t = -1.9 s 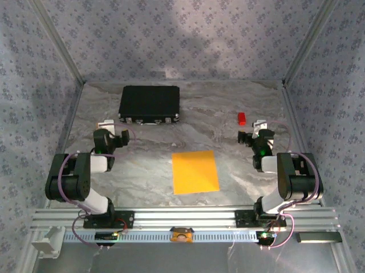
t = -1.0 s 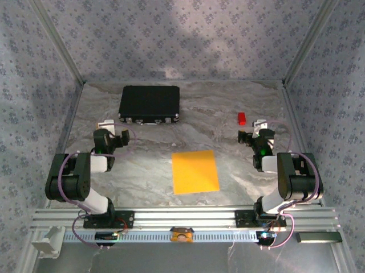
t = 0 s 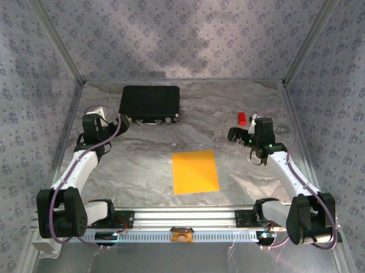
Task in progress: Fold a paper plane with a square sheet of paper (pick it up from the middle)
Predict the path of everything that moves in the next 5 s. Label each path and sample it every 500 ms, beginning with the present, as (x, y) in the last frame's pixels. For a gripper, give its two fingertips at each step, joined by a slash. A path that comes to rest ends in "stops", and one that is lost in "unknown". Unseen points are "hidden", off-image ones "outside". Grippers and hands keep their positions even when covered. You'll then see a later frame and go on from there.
orange square paper: (195, 172) (195, 172) (195, 172) (191, 170) (180, 165) (177, 164) (177, 164) (177, 164) (177, 164) (178, 163) (181, 163)
robot's left gripper: (109, 128)/(125, 120) (167, 160)/(184, 160) (182, 162)/(200, 164) (175, 163)/(193, 165) (161, 156)/(180, 160) (165, 162)/(184, 162) (165, 161)/(185, 161) (166, 162)/(186, 162) (166, 162)/(186, 162) (168, 161)/(185, 162) (172, 161)/(183, 162)
robot's right gripper: (232, 133)/(250, 137) (231, 148)/(248, 156) (230, 148)/(246, 157) (228, 150)/(244, 158) (220, 148)/(237, 154) (218, 149)/(236, 154) (218, 150)/(236, 154) (218, 150)/(236, 155) (218, 151)/(236, 156) (218, 151)/(236, 156) (224, 150)/(243, 156)

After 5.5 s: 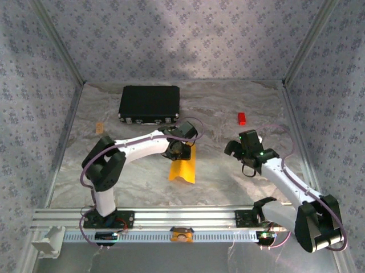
orange square paper: (184, 162) (189, 157) (196, 156) (199, 159) (197, 162) (194, 162) (192, 162) stops
robot's left gripper: (178, 156)/(186, 156) (182, 152)/(190, 152) (193, 152)/(200, 151) (194, 159)/(200, 157) (187, 161)/(197, 159) (178, 158)/(189, 156) (179, 158)/(190, 158) (179, 158)/(191, 159) stops
robot's right gripper: (230, 149)/(248, 158) (233, 146)/(249, 156) (233, 144)/(248, 153) (226, 145)/(241, 153) (221, 149)/(235, 157) (217, 151)/(232, 159) (211, 154)/(225, 160) (205, 160)/(210, 162) (196, 162)/(196, 162) stops

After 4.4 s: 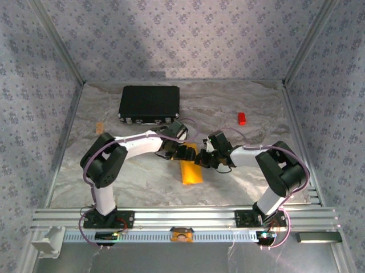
robot's right gripper: (195, 163)/(195, 163) (195, 163)/(196, 163) (195, 163)/(196, 163) (200, 159)/(203, 160) (216, 157)/(219, 159) (216, 157)/(219, 159) (214, 157)/(217, 159) (212, 160)/(215, 161) (211, 160)/(215, 162) (206, 160)/(208, 161) (195, 157)/(195, 157)

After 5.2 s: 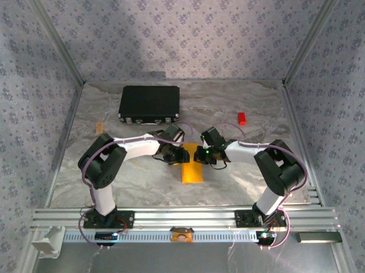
robot's left gripper: (179, 163)/(187, 162) (179, 162)/(187, 161) (172, 150)/(178, 149) (182, 154)/(185, 153) (188, 156)/(188, 156) (189, 155)/(189, 155) (184, 160)/(184, 160) (181, 154)/(181, 154) (181, 153)/(181, 153) (184, 152)/(184, 152) (182, 150)/(182, 150)

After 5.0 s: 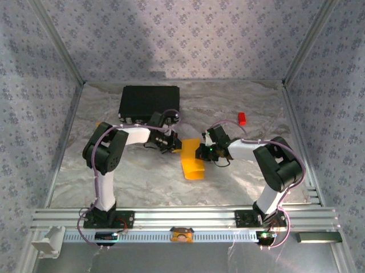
robot's left gripper: (182, 150)/(182, 150) (181, 148)/(181, 148) (183, 144)/(183, 144) (182, 143)/(182, 143) (181, 141)/(181, 141) (183, 137)/(183, 137) (187, 159)/(187, 159) (186, 162)/(186, 162) (185, 164)/(185, 163) (187, 167)/(187, 167) (185, 167)/(186, 167)

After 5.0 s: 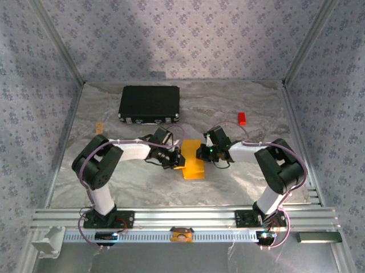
robot's left gripper: (185, 167)/(186, 167) (186, 173)/(187, 172) (185, 174)/(186, 173) (188, 176)/(188, 176) (187, 177)/(188, 176) (185, 180)/(186, 180) (175, 162)/(175, 162) (180, 151)/(180, 151) (185, 144)/(185, 144) (185, 148)/(185, 148) (186, 148)/(186, 148)
robot's right gripper: (197, 156)/(197, 156) (197, 156)/(198, 156) (197, 156)/(198, 156) (198, 156)/(198, 156) (198, 156)/(198, 156) (198, 156)/(198, 156) (196, 157)/(196, 158) (209, 156)/(214, 157) (212, 164)/(217, 165) (205, 169)/(212, 172) (200, 170)/(208, 173)

